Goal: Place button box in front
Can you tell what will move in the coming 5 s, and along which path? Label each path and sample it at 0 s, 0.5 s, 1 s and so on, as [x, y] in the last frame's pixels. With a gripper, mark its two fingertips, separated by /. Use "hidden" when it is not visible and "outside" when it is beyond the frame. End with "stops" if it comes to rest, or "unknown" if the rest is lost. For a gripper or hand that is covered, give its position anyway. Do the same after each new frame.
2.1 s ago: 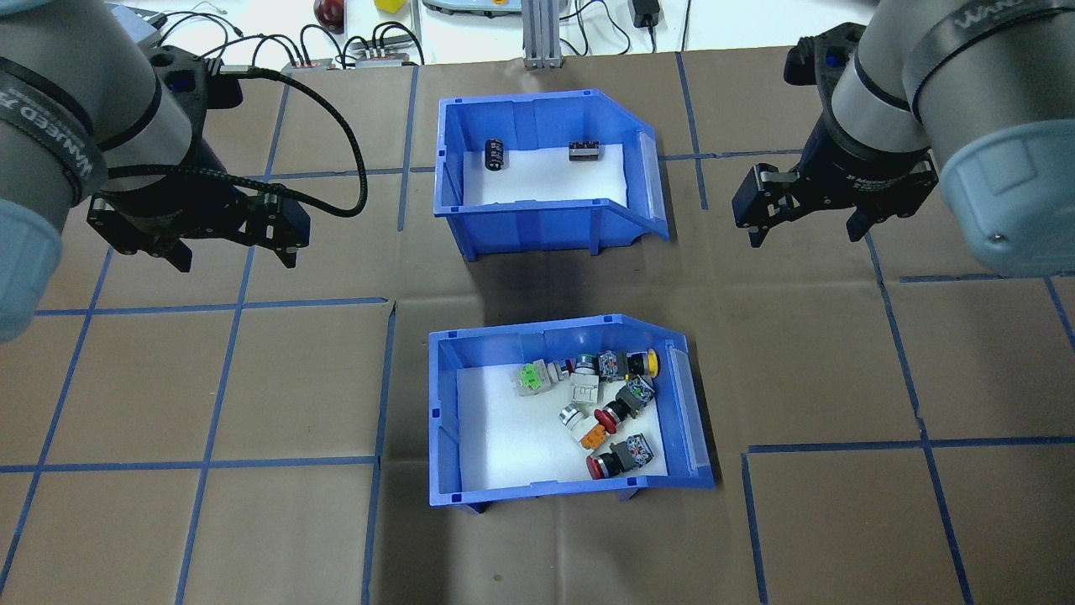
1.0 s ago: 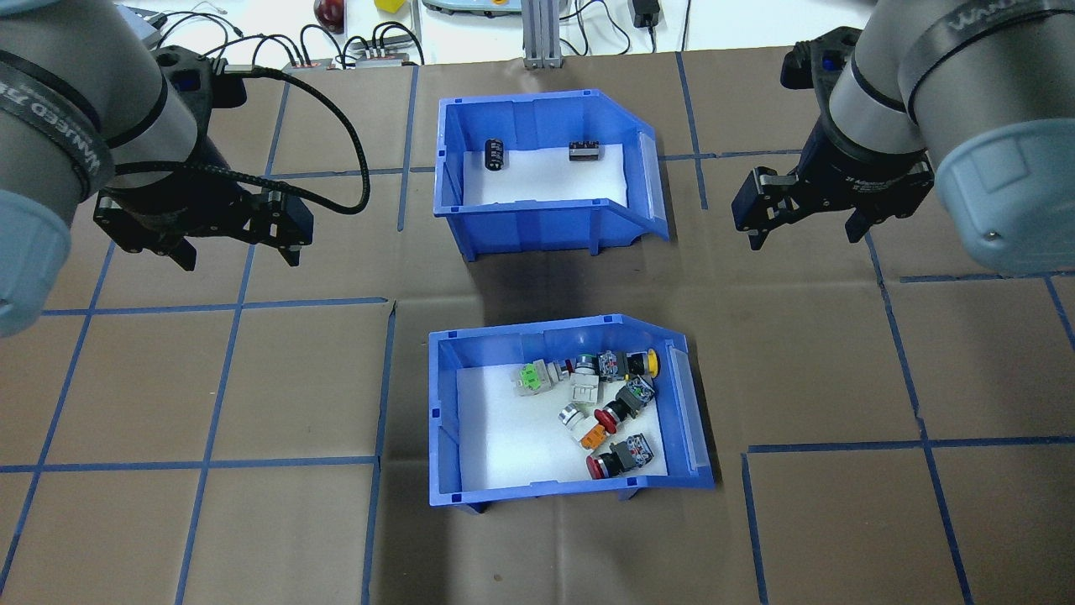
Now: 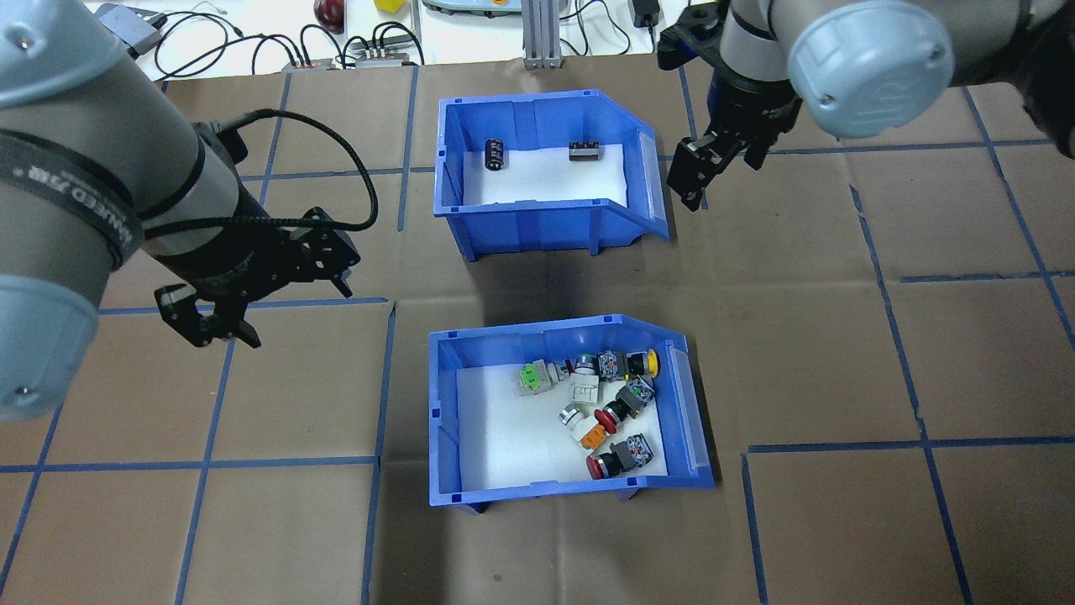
blue bin with push buttons: [566, 412] [566, 412] [566, 412] [566, 412] [566, 412] [565, 398] [535, 344] [492, 277] [501, 199] [535, 168] [555, 168]
blue bin with black capacitors: [548, 175] [548, 175] [548, 175] [548, 175] [548, 175] [555, 171] [627, 133] [726, 82] [823, 107] [862, 166] [863, 212]
robot's left gripper: [269, 350]/[349, 302] [400, 510]/[450, 431] [493, 565]/[507, 476] [524, 539]/[528, 457] [540, 501]/[540, 474] [547, 476]/[547, 476] [530, 442]/[530, 442] [468, 351]/[468, 351] [477, 257]/[477, 257] [515, 220]/[515, 220] [536, 242]/[537, 203]
robot's right gripper: [680, 201]/[736, 162] [581, 185]/[606, 132] [537, 196]/[548, 143] [521, 234]/[527, 187] [524, 226]/[525, 218] [519, 216]/[520, 213] [582, 165]/[582, 162] [701, 115]/[701, 112] [826, 139]/[825, 136] [869, 208]/[868, 205] [869, 277]/[868, 274]

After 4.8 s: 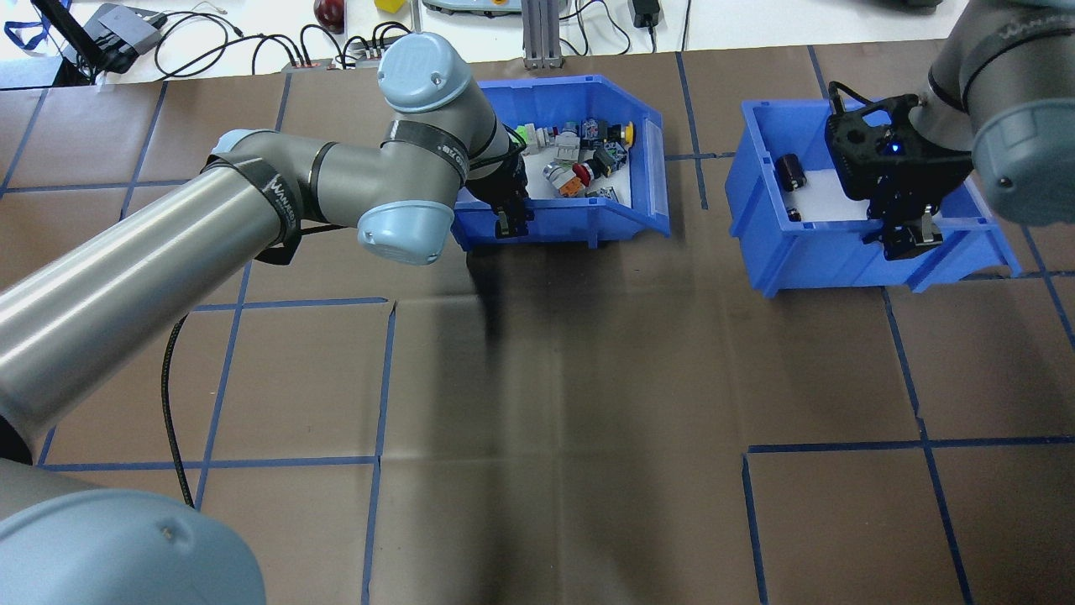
blue bin with push buttons: [551, 163] [558, 174] [556, 183] stops
blue bin with black capacitors: [865, 197] [861, 230] [858, 259] [854, 285] [835, 309] [791, 331] [732, 356] [672, 370] [632, 372] [621, 374] [621, 375]
robot's left gripper: [529, 220]/[530, 216] [534, 249]/[536, 192] [502, 243]/[504, 185] [391, 231]/[425, 172] [279, 251]/[361, 217] [240, 245]/[332, 246] [238, 238]/[328, 246] [240, 218]/[329, 229] [250, 212]/[337, 223] [259, 214]/[345, 225] [260, 216]/[345, 227]
robot's right gripper: [869, 245]/[868, 242] [870, 303]/[869, 299] [873, 324]/[872, 320] [870, 358]/[869, 354] [856, 384]/[855, 380] [787, 402]/[787, 397] [718, 436]/[717, 431] [650, 450]/[650, 445] [599, 448]/[598, 443] [594, 483]/[589, 407] [590, 465]/[589, 386]

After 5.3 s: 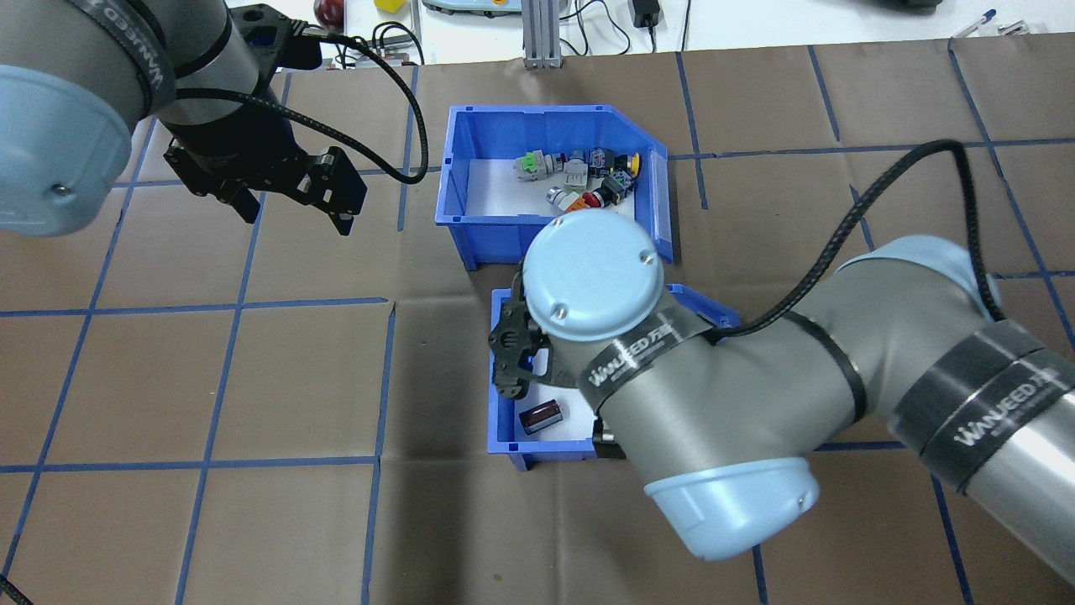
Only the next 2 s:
robot's right gripper: [612, 433]/[617, 352] [682, 326]/[712, 255] [745, 232]/[817, 189] [750, 205]/[841, 200] [749, 212]/[841, 211]

